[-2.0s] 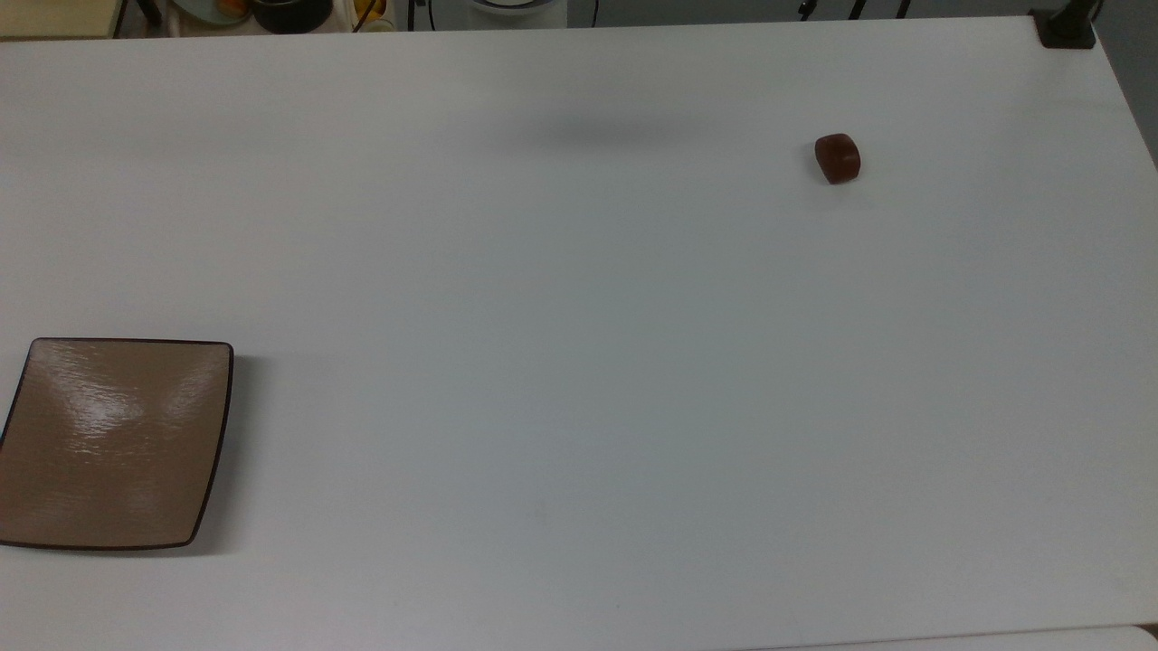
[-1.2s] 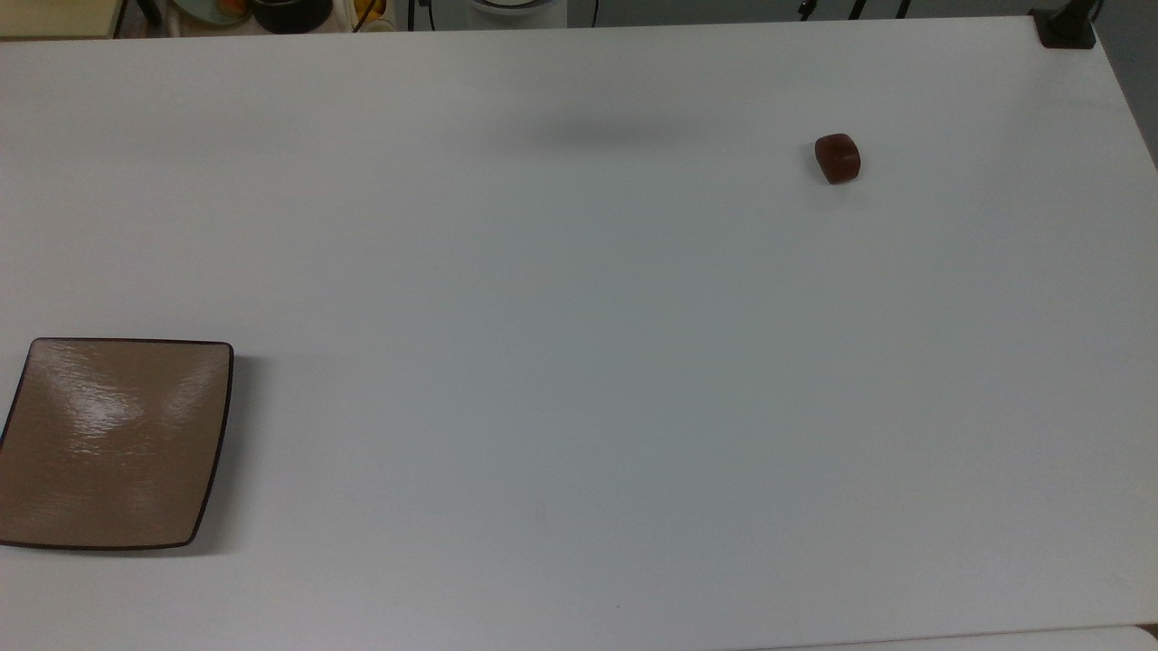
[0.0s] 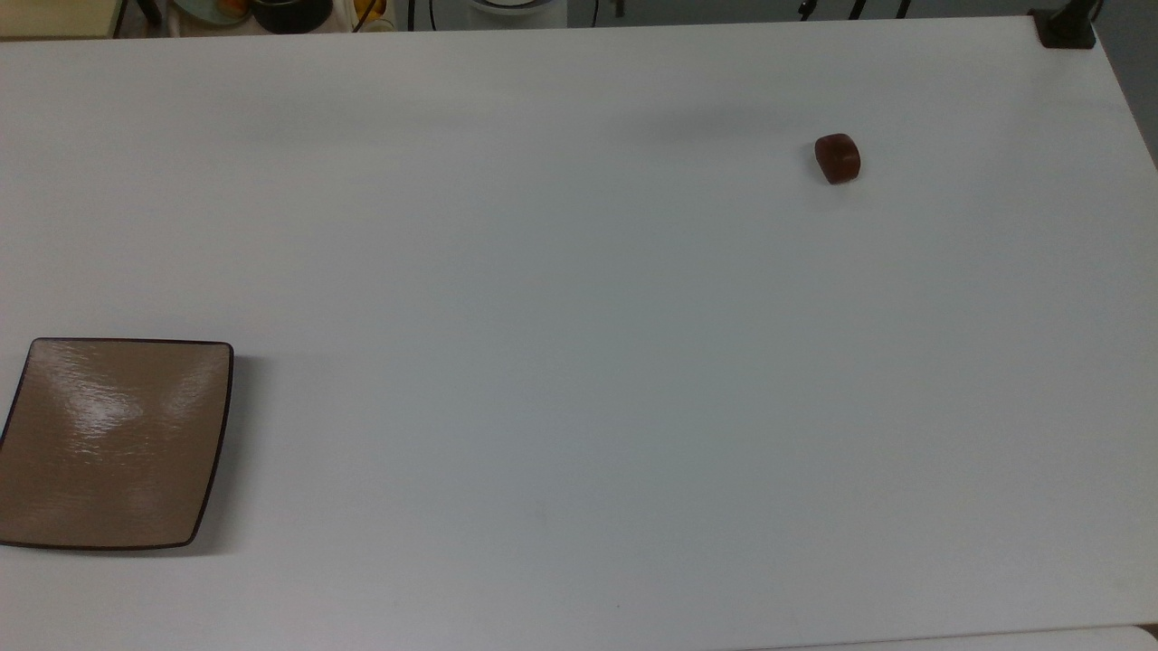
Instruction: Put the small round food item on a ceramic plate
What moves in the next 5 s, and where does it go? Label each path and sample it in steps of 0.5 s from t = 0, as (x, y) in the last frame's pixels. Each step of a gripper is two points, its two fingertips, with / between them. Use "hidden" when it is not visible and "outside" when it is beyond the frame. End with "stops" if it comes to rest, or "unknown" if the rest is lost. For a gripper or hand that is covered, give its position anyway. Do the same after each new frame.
small round brown food item: (838, 157) (838, 157) (838, 157) (838, 157) (838, 157) (838, 157) (838, 157) (834, 160) (826, 166) (791, 172) (703, 165)
gripper: (621, 9)/outside outside (791, 9)/outside (804, 69)/(883, 55) (798, 124)/(871, 112) (797, 146)/(867, 133) (796, 156)/(862, 142) (803, 166)/(852, 155) (819, 166)/(836, 162) (784, 175)/(799, 173) (697, 161)/(715, 160)

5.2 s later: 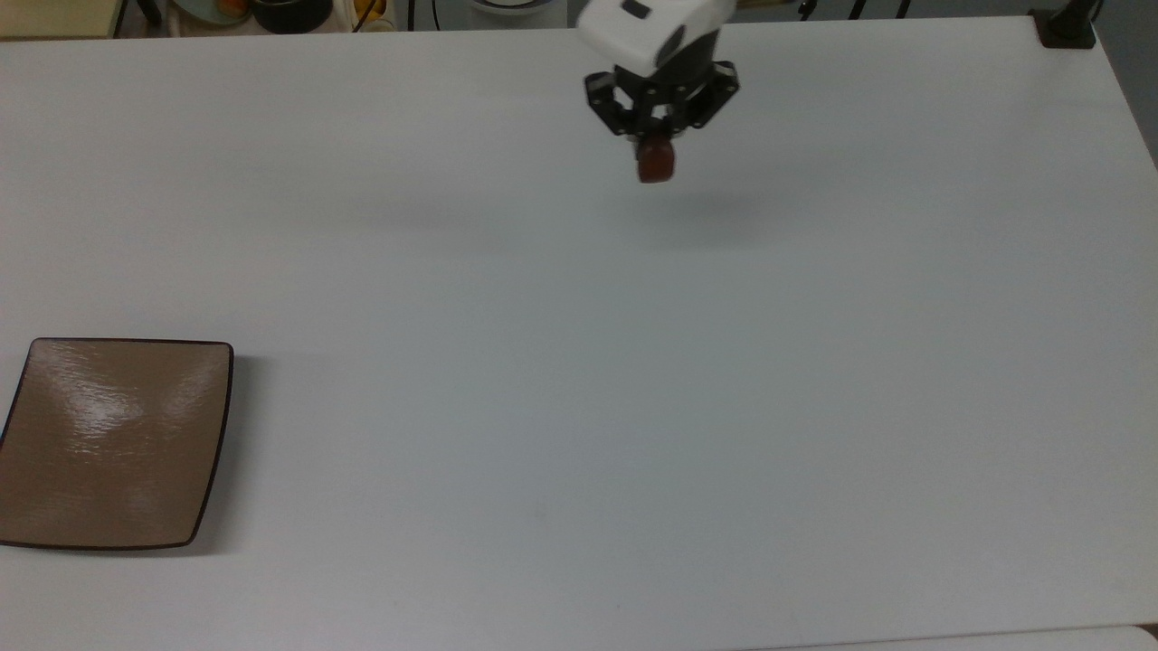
small round brown food item: (655, 157) (492, 159) (325, 180) (201, 291) (135, 382) (134, 430) (129, 461) stops
gripper: (638, 151)/(657, 150) (486, 155)/(506, 152) (317, 180)/(339, 177) (163, 293)/(188, 294) (121, 394)/(147, 396) (131, 437)/(156, 440) (114, 451)/(155, 456) (93, 442)/(166, 452) (55, 398)/(164, 412) (161, 155)/(280, 160) outside

